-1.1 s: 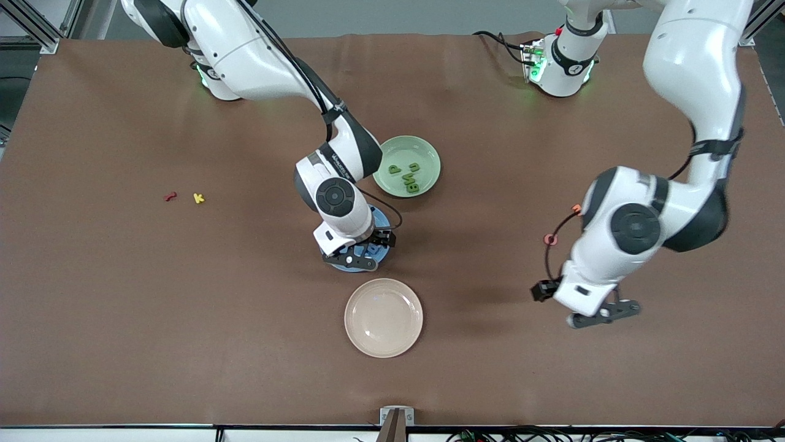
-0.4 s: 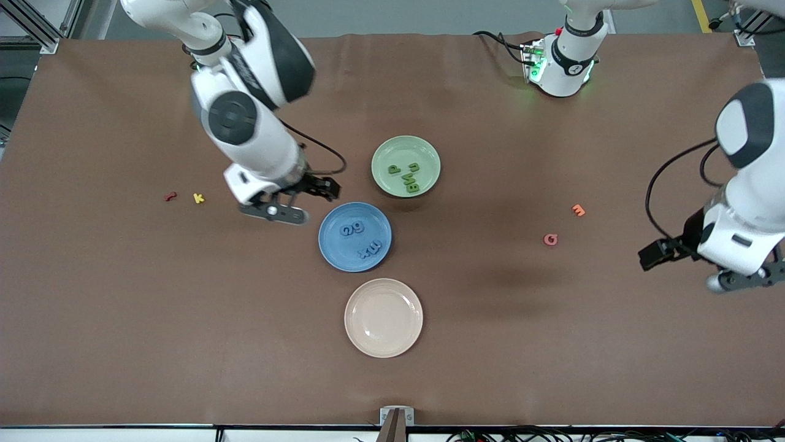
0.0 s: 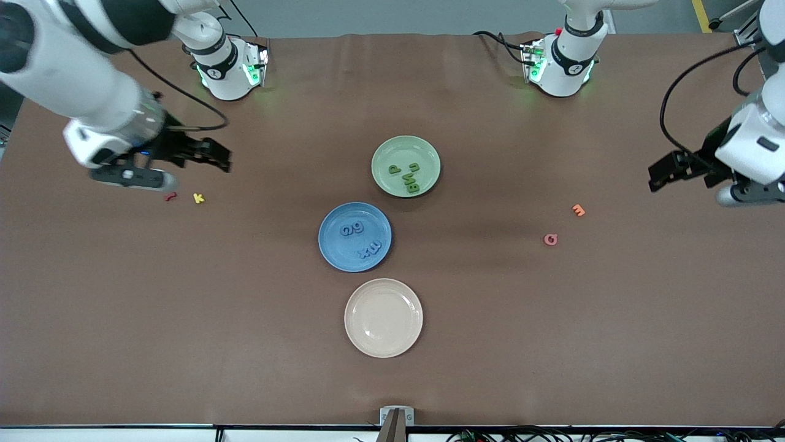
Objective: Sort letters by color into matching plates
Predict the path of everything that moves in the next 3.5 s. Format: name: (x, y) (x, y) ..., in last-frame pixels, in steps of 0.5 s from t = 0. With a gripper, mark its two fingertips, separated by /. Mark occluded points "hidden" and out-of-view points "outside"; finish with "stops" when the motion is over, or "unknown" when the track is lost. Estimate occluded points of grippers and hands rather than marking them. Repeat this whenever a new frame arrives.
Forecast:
robot's left gripper: (653, 191)/(704, 186) (644, 148)/(696, 146) (636, 127)/(687, 127) (637, 128)/(688, 128) (641, 133)/(691, 133) (645, 136)/(697, 134) stops
robot's right gripper: (190, 164)/(231, 168) (88, 173)/(132, 170) (26, 168)/(79, 163) outside/(55, 157) outside/(57, 157) (6, 162)/(64, 158) stops

